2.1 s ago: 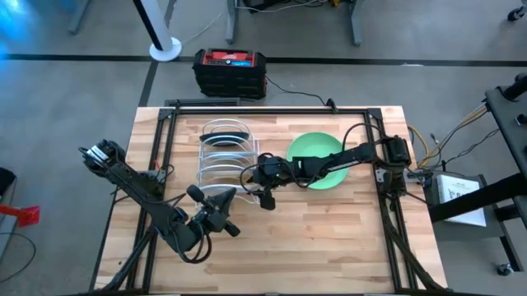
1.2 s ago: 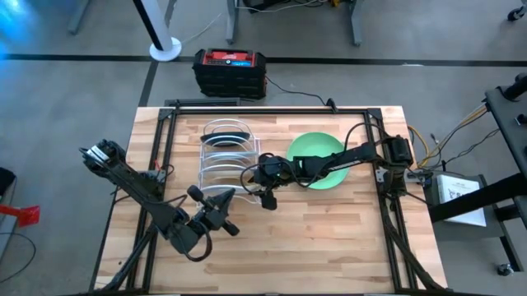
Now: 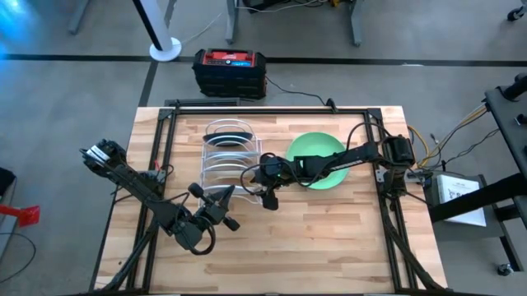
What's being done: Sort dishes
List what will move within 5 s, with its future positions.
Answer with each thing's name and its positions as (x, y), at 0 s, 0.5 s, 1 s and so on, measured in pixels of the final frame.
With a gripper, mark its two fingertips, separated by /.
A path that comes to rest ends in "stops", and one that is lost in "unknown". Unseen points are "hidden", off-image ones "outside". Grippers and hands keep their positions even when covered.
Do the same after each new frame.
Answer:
robot's left gripper: (234, 186)/(234, 186) (234, 186)/(234, 186) (234, 186)/(234, 186) (235, 186)/(235, 186) (237, 184)/(237, 184) (239, 182)/(239, 182) (239, 181)/(239, 181) (239, 181)/(239, 181) (239, 181)/(239, 181) (235, 195)/(235, 195) (251, 251)/(251, 251)
robot's right gripper: (252, 195)/(252, 183) (254, 193)/(254, 184) (261, 198)/(261, 183) (267, 198)/(267, 182) (288, 190)/(289, 174) (312, 191)/(313, 175) (316, 191)/(318, 178) (313, 185)/(314, 180) (313, 178)/(313, 178) (328, 171)/(328, 171) (330, 174)/(330, 174)

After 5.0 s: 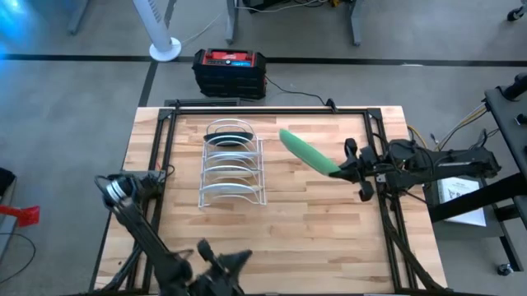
green plate: (311, 154) (309, 163) (310, 173) (303, 170) (298, 188) (292, 187) stops
robot's left gripper: (251, 251)/(251, 251) (263, 257)/(263, 257) (253, 228)/(253, 228) (246, 205)/(246, 205) (245, 197)/(245, 197) (244, 196)/(244, 196) (244, 192)/(244, 192) (244, 191)/(244, 191) (247, 201)/(247, 201) (254, 221)/(254, 221) (246, 209)/(246, 209)
robot's right gripper: (330, 174)/(330, 174) (337, 184)/(337, 184) (343, 192)/(343, 192) (332, 191)/(332, 191) (332, 204)/(332, 204) (321, 197)/(321, 197) (318, 197)/(318, 197) (324, 195)/(324, 195) stops

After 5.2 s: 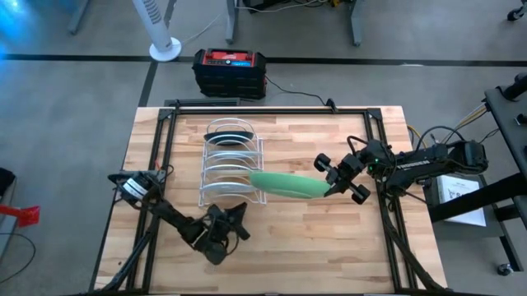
green plate: (291, 185) (291, 185) (291, 185) (291, 185) (292, 186) (292, 187) (287, 165) (275, 161) (261, 164) (254, 167) (249, 169)
robot's right gripper: (323, 194)/(323, 194) (323, 194)/(323, 194) (323, 194)/(323, 194) (323, 194)/(323, 194) (321, 191)/(321, 191) (323, 191)/(323, 191) (321, 176)/(321, 176) (308, 170)/(308, 170) (299, 170)/(299, 170) (294, 175)/(294, 175) (289, 176)/(289, 176)

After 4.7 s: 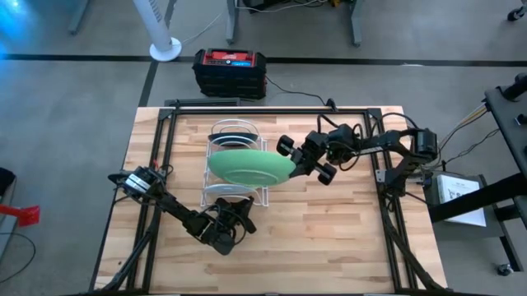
green plate: (252, 168) (248, 169) (247, 169) (250, 167) (259, 165) (266, 165) (268, 167) (268, 168) (269, 167) (271, 161) (277, 175)
white wire dish rack: (236, 164) (236, 164) (237, 165) (238, 167) (238, 167) (242, 177) stops
dark teal plate: (233, 140) (233, 140) (236, 141) (237, 142) (237, 142) (246, 151) stops
light blue plate: (232, 157) (232, 157) (235, 159) (235, 160) (236, 160) (242, 169) stops
light grey plate: (230, 189) (230, 189) (231, 191) (231, 193) (231, 193) (229, 203) stops
robot's left gripper: (253, 199)/(253, 199) (253, 199)/(253, 199) (254, 200)/(255, 201) (255, 202)/(258, 204) (253, 200)/(257, 203) (252, 208)/(257, 215) (250, 210)/(256, 217) (248, 226)/(255, 231) (249, 240)/(255, 247) (235, 211)/(242, 221) (223, 193)/(231, 200)
robot's right gripper: (290, 175)/(290, 175) (284, 180)/(284, 180) (282, 176)/(282, 176) (287, 174)/(287, 174) (300, 171)/(300, 171) (306, 172)/(306, 172) (308, 173)/(308, 173) (308, 173)/(308, 173) (310, 174)/(310, 174) (309, 169)/(309, 169) (311, 179)/(311, 179)

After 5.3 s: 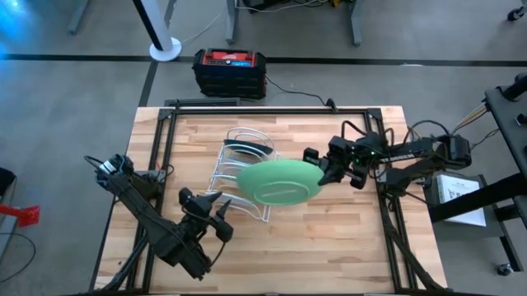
green plate: (281, 183) (290, 188) (293, 201) (290, 204) (284, 203) (281, 201) stops
light grey plate: (230, 200) (230, 200) (230, 200) (229, 200) (228, 199) (227, 196) (227, 194) (227, 192) stops
robot's left gripper: (223, 192)/(231, 198) (228, 173)/(236, 179) (227, 160)/(236, 166) (225, 152)/(233, 159) (221, 166)/(229, 172) (216, 172)/(224, 176) (210, 182)/(218, 186) (214, 175)/(223, 179) (205, 188)/(212, 193) (190, 200)/(198, 204) (189, 198)/(198, 201)
robot's right gripper: (318, 182)/(318, 182) (319, 189)/(319, 189) (318, 201)/(318, 201) (317, 207)/(317, 207) (312, 208)/(312, 208) (308, 204)/(308, 204) (306, 203)/(306, 203) (306, 203)/(306, 203) stops

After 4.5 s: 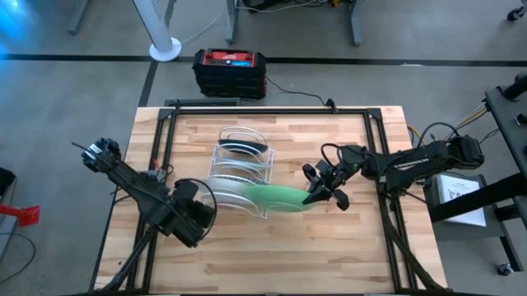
robot's left gripper: (190, 200)/(198, 204) (189, 198)/(198, 201) (195, 198)/(204, 201) (202, 198)/(211, 201) (203, 201)/(211, 205) (199, 208)/(208, 211) (198, 204)/(198, 204) (203, 197)/(203, 197) (207, 198)/(207, 198) (209, 201)/(209, 201) (210, 202)/(210, 202)

